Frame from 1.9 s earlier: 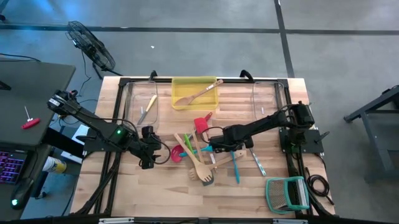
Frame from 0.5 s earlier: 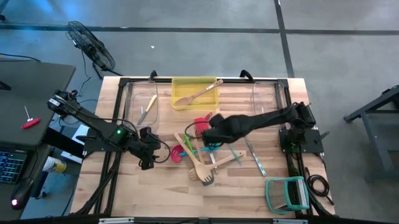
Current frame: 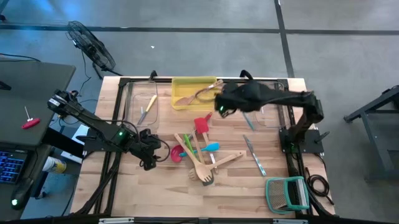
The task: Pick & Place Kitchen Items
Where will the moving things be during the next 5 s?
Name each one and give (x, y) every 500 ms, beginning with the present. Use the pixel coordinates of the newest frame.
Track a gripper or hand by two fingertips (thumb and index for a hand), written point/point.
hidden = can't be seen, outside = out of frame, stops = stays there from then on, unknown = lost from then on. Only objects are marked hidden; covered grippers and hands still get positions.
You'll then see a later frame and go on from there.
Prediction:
blue silicone brush: (245, 116) (262, 99) (265, 106) (268, 110) (266, 110) (262, 109) (259, 108) stops
robot's left gripper: (159, 146)/(161, 157) (160, 147)/(162, 158) (161, 144)/(163, 156) (161, 143)/(164, 154) (163, 144)/(166, 155) (164, 143)/(166, 154) (164, 142)/(166, 154) (171, 144)/(171, 157) (179, 143)/(177, 157) (189, 142)/(183, 154) (194, 152)/(186, 162)
robot's right gripper: (235, 96)/(236, 96) (253, 80)/(253, 80) (258, 90)/(258, 90) (262, 97)/(262, 97) (260, 94)/(261, 94) (259, 93)/(259, 93) (254, 95)/(259, 94) (249, 90)/(254, 88) (229, 103)/(232, 99) (229, 145)/(226, 138) (239, 177)/(233, 169)

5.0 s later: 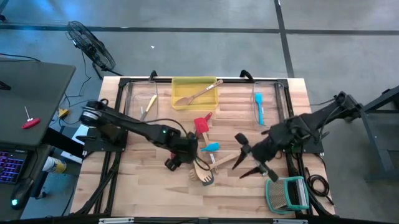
robot's right gripper: (239, 177)/(233, 169) (235, 188)/(229, 180) (234, 187)/(228, 179) (234, 187)/(228, 179) (234, 186)/(228, 178) (234, 186)/(228, 178) (233, 185)/(227, 177) (233, 185)/(227, 177) (227, 187)/(222, 179) stops

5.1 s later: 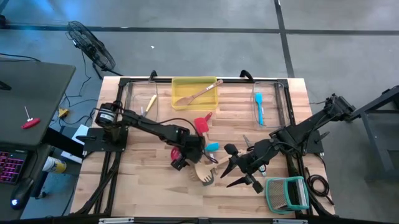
wooden fork: (194, 159) (195, 158) (195, 157) (195, 157) (195, 156) (196, 154) (197, 147) (200, 123) (200, 94) (196, 85) (195, 93)
robot's left gripper: (197, 156)/(189, 165) (197, 156)/(190, 164) (195, 158)/(192, 162) (194, 159)/(192, 162) (194, 158)/(191, 161) (194, 156)/(192, 159) (193, 147)/(191, 150) (189, 125)/(188, 128) (188, 87)/(188, 91) (189, 83)/(188, 86) (191, 87)/(190, 90)
robot's right gripper: (227, 187)/(222, 179) (227, 186)/(221, 178) (226, 186)/(221, 178) (226, 186)/(221, 178) (226, 186)/(221, 178) (226, 186)/(221, 178) (226, 186)/(221, 178) (244, 199)/(237, 191) (243, 197)/(237, 188) (242, 196)/(236, 188) (239, 192)/(234, 183)

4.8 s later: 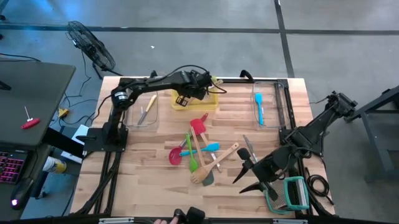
human hand: (176, 218)/(165, 221) (182, 216)/(170, 218) (185, 216)/(173, 218) (187, 214)/(173, 219) (187, 214)/(173, 222) outside outside outside outside outside outside
robot's left gripper: (190, 86)/(188, 89) (196, 88)/(194, 91) (196, 93)/(195, 95) (198, 93)/(195, 99) (198, 90)/(195, 97) (202, 98)/(199, 105) (196, 115)/(193, 124) (192, 142)/(190, 151) (185, 169)/(186, 181) (189, 189)/(191, 201) (194, 191)/(197, 202)
robot's right gripper: (240, 192)/(234, 184) (239, 191)/(234, 183) (240, 191)/(234, 183) (240, 191)/(234, 183) (238, 188)/(233, 180) (240, 190)/(235, 182) (244, 189)/(239, 181) (238, 186)/(234, 179) (237, 189)/(234, 182) (239, 188)/(235, 181) (230, 182)/(226, 176)

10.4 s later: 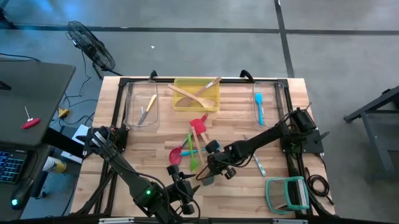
slotted wooden spoon: (212, 161) (217, 164) (225, 166) (238, 175) (252, 189) (246, 177) (242, 179) (243, 177) (247, 167) (249, 156) (244, 148)
robot's left gripper: (196, 175)/(200, 185) (196, 175)/(200, 184) (199, 173)/(203, 183) (201, 167)/(207, 177) (223, 154)/(226, 165) (237, 154)/(236, 166) (241, 155)/(238, 166) (243, 156)/(240, 167) (241, 158)/(240, 162) (243, 158)/(243, 159) (241, 150)/(241, 151)
robot's right gripper: (214, 165)/(213, 162) (217, 169)/(215, 166) (225, 166)/(224, 164) (236, 168)/(235, 165) (250, 190)/(248, 186) (240, 177)/(239, 173) (238, 177)/(236, 173) (237, 176)/(235, 172) (237, 176)/(236, 173) (236, 171)/(232, 160) (239, 158)/(240, 141)

